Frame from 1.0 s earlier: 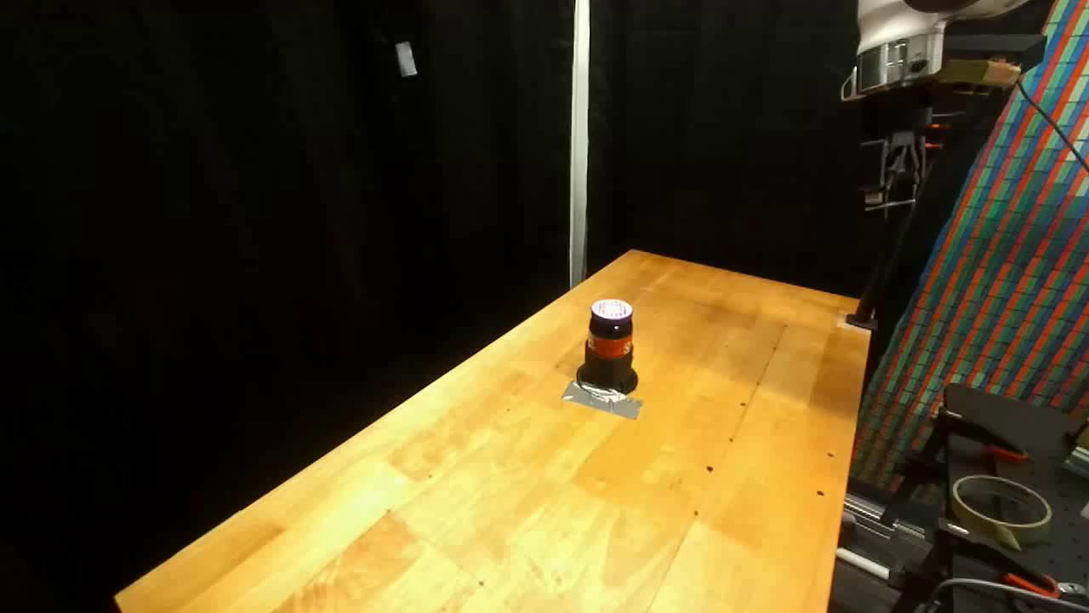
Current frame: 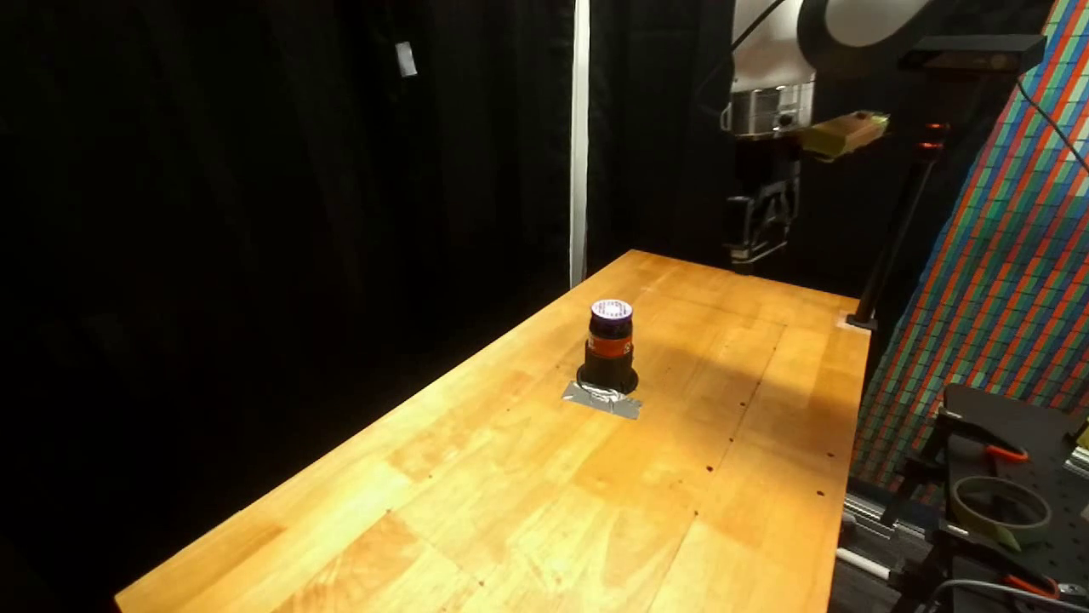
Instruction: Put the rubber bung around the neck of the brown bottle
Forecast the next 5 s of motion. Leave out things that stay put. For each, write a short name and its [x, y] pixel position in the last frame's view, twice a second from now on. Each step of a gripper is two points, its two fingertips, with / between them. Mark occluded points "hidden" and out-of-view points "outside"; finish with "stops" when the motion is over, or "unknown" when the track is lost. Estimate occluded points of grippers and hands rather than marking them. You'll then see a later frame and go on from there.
thin rubber band: [759, 255] [671, 278] [623, 288] [609, 298] [607, 308] [610, 307] [602, 315] [608, 318] [614, 319] [619, 319] [622, 324]
gripper: [773, 252]/[744, 273] [685, 274]/[653, 292] [638, 284]/[606, 304] [615, 292]/[584, 311] [621, 308]/[594, 330] [621, 306]/[598, 329] [611, 313]/[588, 335] [617, 315]/[594, 338] [631, 315]/[606, 336] [650, 314]/[625, 334] [667, 331]/[652, 343]

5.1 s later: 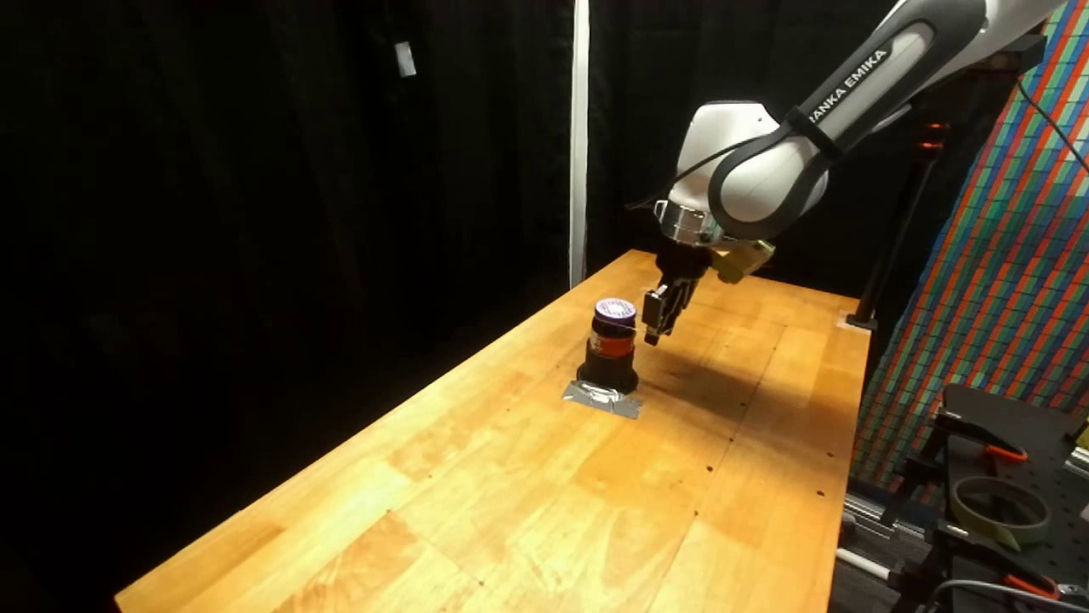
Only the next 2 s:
gripper: [665, 332]/[652, 343] [658, 336]/[657, 336] [655, 321]/[654, 321] [670, 318]/[670, 319] [685, 320]/[685, 320]

